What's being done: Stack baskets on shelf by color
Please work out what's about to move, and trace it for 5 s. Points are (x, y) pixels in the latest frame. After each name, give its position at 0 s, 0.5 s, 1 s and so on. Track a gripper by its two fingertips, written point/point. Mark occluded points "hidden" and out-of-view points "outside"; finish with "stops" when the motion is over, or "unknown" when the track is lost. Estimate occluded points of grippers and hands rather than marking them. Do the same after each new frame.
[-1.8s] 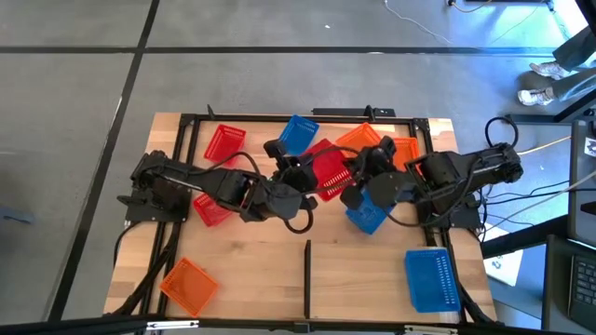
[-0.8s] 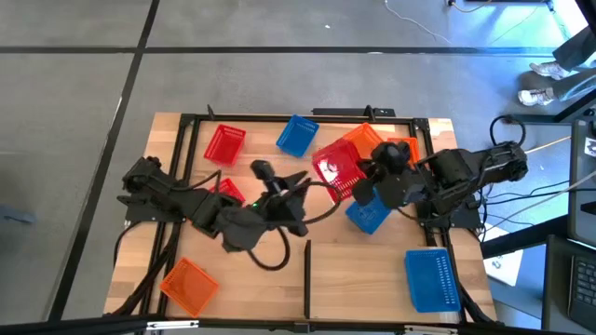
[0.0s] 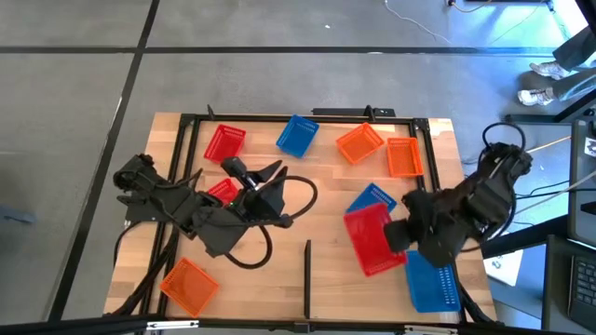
large red basket: (375, 239) (374, 276) (376, 288) (377, 288) (377, 288) (378, 288) (380, 285) stops
robot's left gripper: (283, 158)/(288, 163) (284, 150)/(288, 155) (284, 149)/(289, 154) (284, 149)/(289, 154) (284, 149)/(289, 154) (285, 146)/(289, 151) (285, 146)/(289, 151) (285, 146)/(289, 151) (278, 166)/(282, 171) (240, 214)/(243, 219) (210, 268)/(214, 271)
robot's right gripper: (390, 234)/(390, 234) (392, 275)/(392, 275) (392, 282)/(393, 282) (392, 280)/(396, 279) (385, 271)/(390, 269) (380, 268)/(384, 265) (380, 267)/(384, 264) (381, 263)/(385, 260) (376, 226)/(379, 221) (381, 196)/(384, 189) (383, 190)/(385, 184)

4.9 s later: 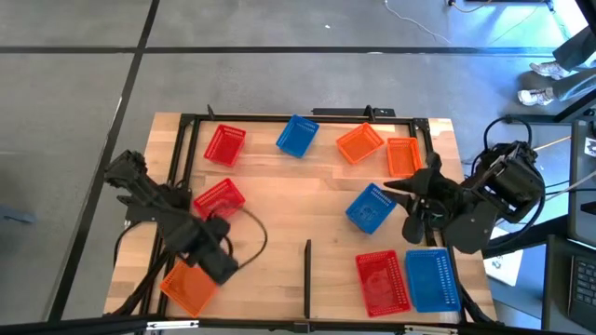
large orange basket: (189, 286) (189, 286) (189, 286) (189, 286) (189, 286) (191, 283) (212, 255) (253, 226) (300, 237) (306, 242) (308, 234)
robot's left gripper: (208, 255)/(212, 258) (212, 289)/(215, 293) (210, 291)/(213, 294) (212, 293)/(215, 296) (214, 291)/(218, 294) (220, 288)/(221, 288) (227, 271)/(227, 271) (267, 241)/(267, 241) (305, 262)/(305, 262) (309, 264)/(309, 264) (307, 254)/(307, 254)
robot's right gripper: (382, 191)/(384, 185) (388, 181)/(390, 175) (388, 172)/(390, 167) (386, 167)/(389, 162) (386, 166)/(389, 161) (386, 166)/(389, 161) (385, 172)/(388, 166) (382, 178)/(384, 172) (382, 172)/(385, 166) (391, 196)/(391, 189) (374, 202)/(373, 195)

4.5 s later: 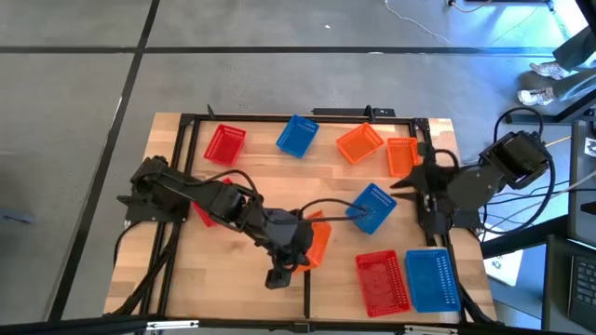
large orange basket: (306, 242) (308, 234) (310, 227) stops
robot's left gripper: (309, 264)/(309, 264) (307, 254)/(307, 254) (303, 249)/(303, 249) (302, 249)/(302, 249) (302, 249)/(302, 249) (301, 249)/(301, 249) (300, 252)/(300, 252) (300, 252)/(300, 252) (300, 251)/(300, 251) (302, 248)/(301, 249) (303, 244)/(300, 251)
robot's right gripper: (391, 196)/(391, 189) (374, 202)/(373, 195) (343, 220)/(341, 213) (328, 221)/(325, 216) (324, 221)/(321, 216) (320, 222)/(316, 217) (319, 220)/(316, 215) (320, 224)/(316, 219) (320, 226)/(320, 226) stops

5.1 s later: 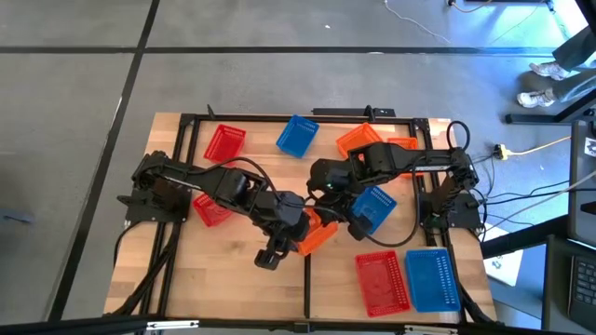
large orange basket: (310, 229) (310, 223) (315, 223) (317, 229) (317, 236) (317, 233) (316, 221) (314, 215) (313, 216) (316, 228) (325, 254)
robot's left gripper: (301, 245)/(298, 251) (298, 231)/(296, 238) (292, 230)/(290, 237) (288, 235)/(287, 242) (290, 236)/(288, 243) (280, 262)/(276, 268) (285, 282)/(280, 287) (273, 306)/(267, 310) (271, 316)/(265, 320) (242, 333)/outside (264, 258)/(260, 265)
robot's right gripper: (324, 226)/(324, 226) (325, 223)/(325, 223) (331, 220)/(331, 220) (337, 224)/(337, 224) (342, 239)/(342, 239) (337, 227)/(337, 227) (334, 218)/(334, 218) (333, 213)/(333, 213) (332, 213)/(332, 213) (338, 225)/(338, 225) (349, 249)/(349, 249)

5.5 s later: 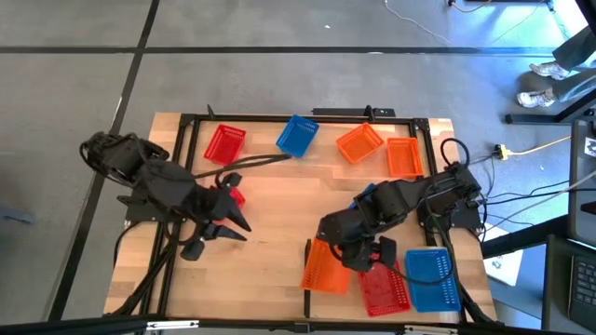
large orange basket: (329, 265) (333, 270) (337, 275) stops
robot's left gripper: (251, 232)/(247, 240) (250, 232)/(247, 239) (251, 231)/(247, 239) (246, 196)/(246, 203) (235, 180)/(237, 186) (233, 163)/(236, 169) (235, 188)/(239, 192) (235, 201)/(238, 204) stops
robot's right gripper: (346, 258)/(346, 258) (349, 267)/(346, 266) (348, 266)/(345, 264) (332, 223)/(332, 223) (356, 160)/(356, 160) (377, 155)/(377, 155) (389, 176)/(389, 176) (390, 182)/(390, 182) stops

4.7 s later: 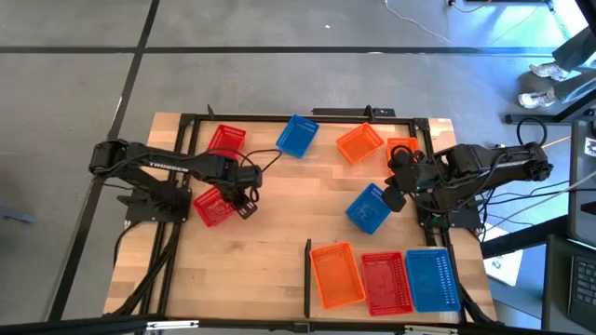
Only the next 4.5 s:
small red basket: (219, 202) (218, 201) (239, 183) (276, 175) (297, 189) (300, 199) (300, 203) (299, 206) (300, 204) (302, 201)
robot's left gripper: (239, 204)/(242, 207) (240, 202)/(242, 205) (264, 193)/(264, 193) (291, 189)/(291, 189) (296, 210)/(296, 210) (297, 219)/(297, 219) (299, 219)/(299, 219) (300, 219)/(300, 219) (302, 214)/(302, 214) (305, 210)/(302, 215)
robot's right gripper: (386, 182)/(386, 182) (386, 182)/(386, 182) (385, 186)/(385, 186) (370, 186)/(371, 182) (339, 194)/(338, 187) (323, 199)/(321, 192) (314, 201)/(312, 195) (316, 208)/(313, 202) (318, 207)/(317, 207) (318, 208)/(318, 208)

